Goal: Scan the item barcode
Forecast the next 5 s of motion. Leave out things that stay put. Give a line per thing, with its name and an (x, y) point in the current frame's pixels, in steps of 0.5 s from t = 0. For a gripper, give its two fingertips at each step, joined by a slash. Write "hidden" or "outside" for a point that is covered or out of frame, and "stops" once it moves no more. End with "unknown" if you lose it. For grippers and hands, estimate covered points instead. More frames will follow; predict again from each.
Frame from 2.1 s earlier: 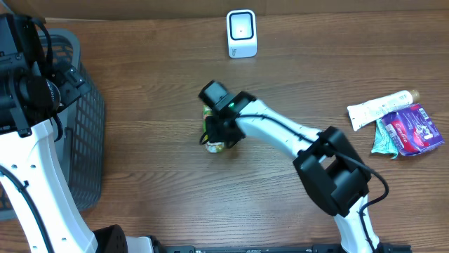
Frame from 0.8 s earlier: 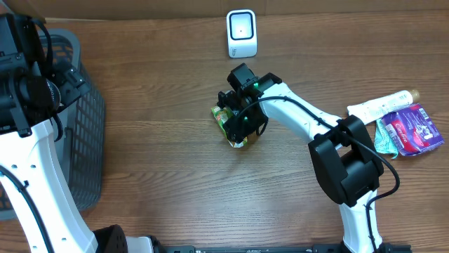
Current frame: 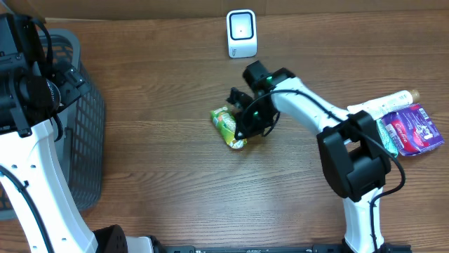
green snack pouch: (228, 127) (267, 83) (296, 45) (284, 27) (260, 9) (255, 8) (259, 13) (269, 12) (280, 9) (372, 75) (372, 90)
robot's right gripper: (237, 138)/(238, 138) (274, 91)/(274, 91) (308, 63)/(308, 63) (287, 51)/(287, 51) (261, 17)/(261, 17) (259, 33)/(259, 33) (266, 29)/(266, 29) (267, 40)/(267, 40) (285, 37)/(285, 37) (377, 86)/(377, 86) (362, 95)/(363, 95)

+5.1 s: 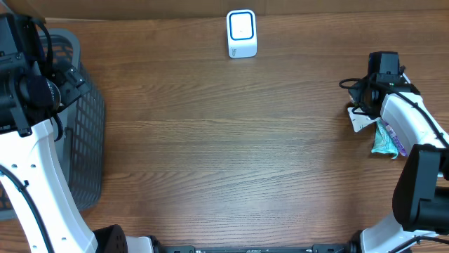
robot's left gripper: (28, 115)/(70, 84) (28, 115)/(70, 84) (28, 115)/(70, 84) (28, 115)/(70, 84) (28, 115)/(70, 84) (28, 115)/(70, 84) (28, 115)/(70, 84) (28, 115)/(70, 84) (28, 115)/(70, 84) (62, 110)/(102, 84) (99, 107)/(144, 104)
robot's right gripper: (364, 96)/(364, 97) (359, 68)/(380, 95) (369, 111)/(393, 136) (370, 144)/(397, 172) (358, 119)/(401, 117) (329, 140)/(368, 131) (324, 147)/(363, 138) stops

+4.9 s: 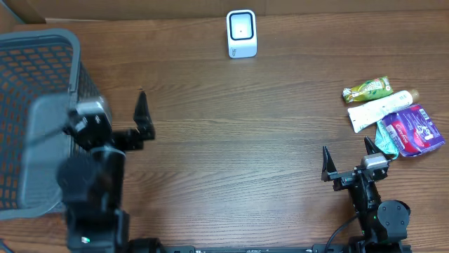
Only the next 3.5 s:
robot's left gripper: (92, 98)/(138, 94) (110, 138)/(153, 137) (119, 145)/(160, 147) (124, 148)/(163, 150) stops

